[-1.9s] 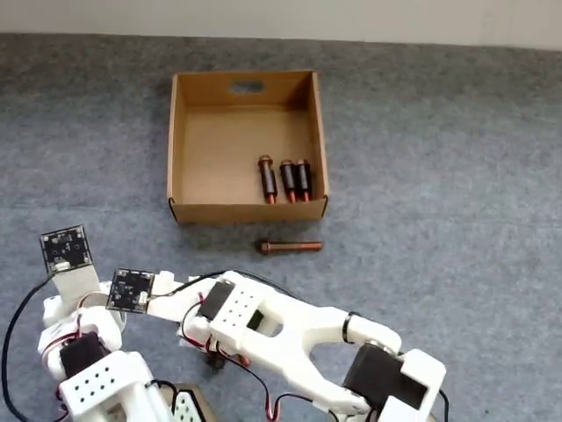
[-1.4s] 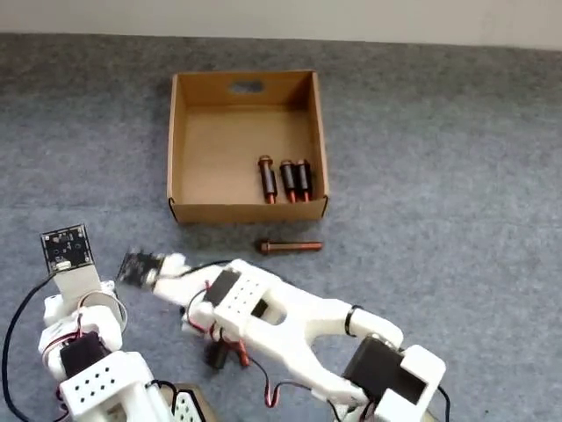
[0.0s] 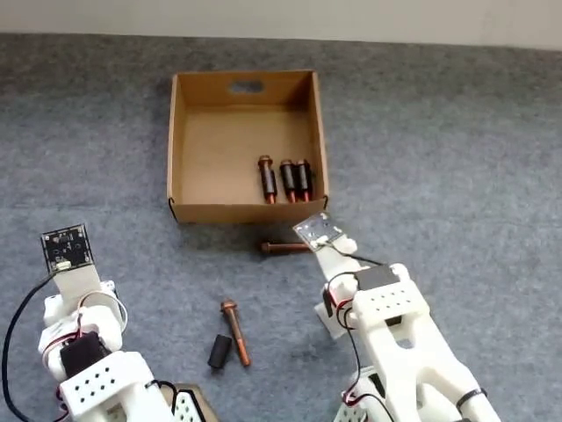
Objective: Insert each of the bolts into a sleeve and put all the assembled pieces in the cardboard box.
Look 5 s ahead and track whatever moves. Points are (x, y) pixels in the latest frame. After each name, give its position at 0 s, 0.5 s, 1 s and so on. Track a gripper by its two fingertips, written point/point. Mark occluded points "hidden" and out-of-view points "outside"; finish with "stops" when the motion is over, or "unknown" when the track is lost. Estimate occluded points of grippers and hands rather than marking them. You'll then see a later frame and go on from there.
left gripper: (90, 309)/(101, 306) (90, 309)/(101, 306) (90, 309)/(101, 306) (92, 293)/(103, 292) (146, 279)/(157, 281) (202, 293)/(219, 295) (214, 311)/(237, 312) (215, 314)/(240, 314) (219, 310)/(242, 310) (217, 311)/(239, 310) (215, 313)/(237, 311)
right gripper: (334, 315)/(347, 307) (333, 312)/(345, 303) (341, 280)/(355, 272) (339, 271)/(357, 266) stops

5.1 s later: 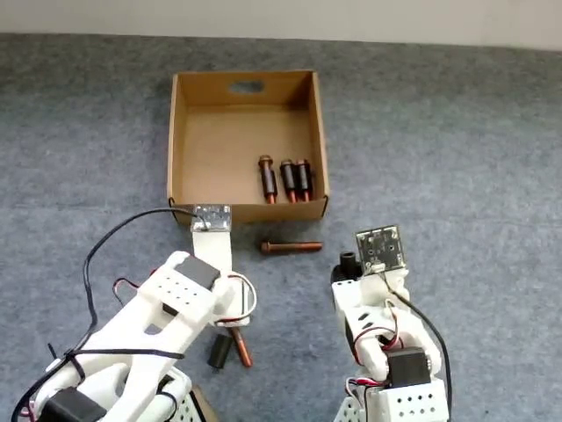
black sleeve: (348, 265) (348, 265) (348, 265) (348, 265) (348, 265) (348, 265) (348, 265) (348, 265) (348, 265) (346, 262) (321, 251)
copper bolt: (237, 334) (241, 328) (240, 311) (233, 299) (227, 296) (224, 296) (209, 292) hidden hidden hidden hidden
left gripper: (215, 313)/(236, 311) (229, 315)/(245, 315) (232, 299)/(246, 299) (223, 291)/(239, 291) (217, 290)/(234, 290) (217, 290)/(231, 289) (205, 282)/(218, 286) (193, 283)/(204, 290) (186, 291)/(197, 299) (186, 290)/(197, 299) (185, 270)/(196, 279)
right gripper: (338, 268)/(357, 265) (338, 268)/(357, 265) (338, 268)/(357, 265) (338, 268)/(357, 265) (338, 268)/(357, 265) (338, 268)/(357, 265) (338, 268)/(357, 265) (338, 268)/(357, 265) (338, 268)/(358, 265) (335, 265)/(355, 261) (309, 254)/(329, 246)

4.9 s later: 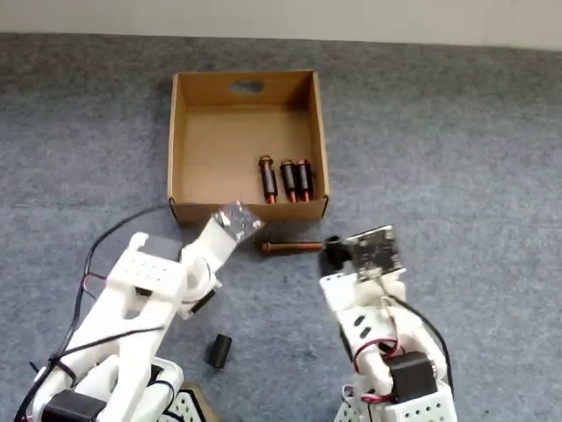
black sleeve: (335, 251) (265, 251) (265, 241) (272, 236) hidden hidden hidden hidden (291, 222) (291, 223) (312, 222)
copper bolt: hidden hidden (240, 159) (266, 173) (276, 178) (275, 191) (274, 196) (272, 204) (288, 216) (292, 219) (313, 217)
left gripper: (186, 281)/(197, 290) (180, 227)/(193, 234) (222, 169)/(240, 173) (258, 170)/(276, 174) (269, 173)/(286, 178) (268, 187)/(285, 192) (267, 191)/(284, 196) (265, 199)/(283, 202) (262, 194)/(271, 196) (149, 227)/(159, 226) (126, 273)/(136, 273)
right gripper: (323, 254)/(343, 247) (254, 256)/(273, 242) (252, 246)/(274, 232) (259, 239)/(280, 224) (261, 239)/(282, 223) (261, 239)/(283, 223) (262, 238)/(283, 223) (266, 231)/(286, 220) (275, 222)/(298, 215) (277, 221)/(301, 217) (297, 218)/(324, 212)

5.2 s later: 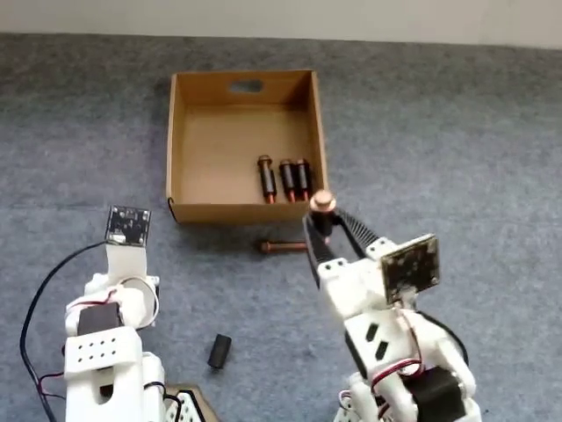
black sleeve: (322, 221) (296, 160) (271, 141) hidden hidden hidden (254, 177) stops
copper bolt: (323, 215) (296, 158) (261, 156) (245, 172) hidden hidden (254, 180) stops
left gripper: (128, 292)/(139, 293) (128, 293)/(139, 294) (128, 293)/(139, 294) (128, 293)/(139, 294) (128, 293)/(139, 294) (129, 294)/(139, 295) (129, 295)/(140, 295) (114, 298)/(124, 297) (98, 302)/(108, 298) (86, 305)/(95, 299) (83, 306)/(92, 300)
right gripper: (307, 216)/(335, 210) (283, 162)/(306, 156) (253, 156)/(270, 153) (236, 172)/(252, 169) (234, 180)/(251, 177) (243, 168)/(262, 165) (251, 155)/(272, 153) (252, 231)/(269, 223) (252, 307)/(267, 294) (234, 351)/(248, 335) (226, 370)/(238, 352)

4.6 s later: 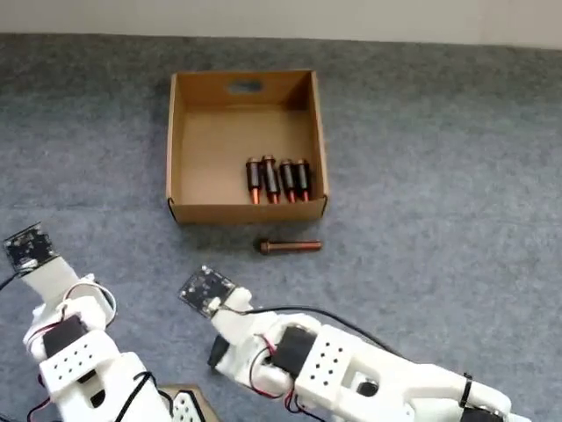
right gripper: (230, 359)/(243, 342) (225, 373)/(236, 354) (221, 374)/(231, 353) (219, 370)/(228, 349) (219, 366)/(227, 346) (220, 362)/(228, 342) (219, 361)/(227, 341) (218, 365)/(226, 345) (217, 367)/(225, 348) (217, 366)/(225, 348) (214, 362)/(222, 346)

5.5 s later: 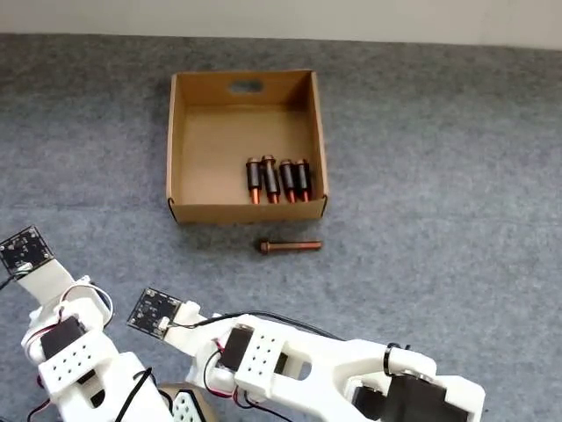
right gripper: (211, 360)/(218, 345) (211, 360)/(218, 345) (235, 333)/(244, 321) (272, 292)/(285, 286) (284, 293)/(295, 285) (290, 305)/(296, 293) (296, 315)/(298, 300) (301, 318)/(303, 303) (306, 320)/(307, 305) (319, 318)/(328, 306) (328, 327)/(339, 316)

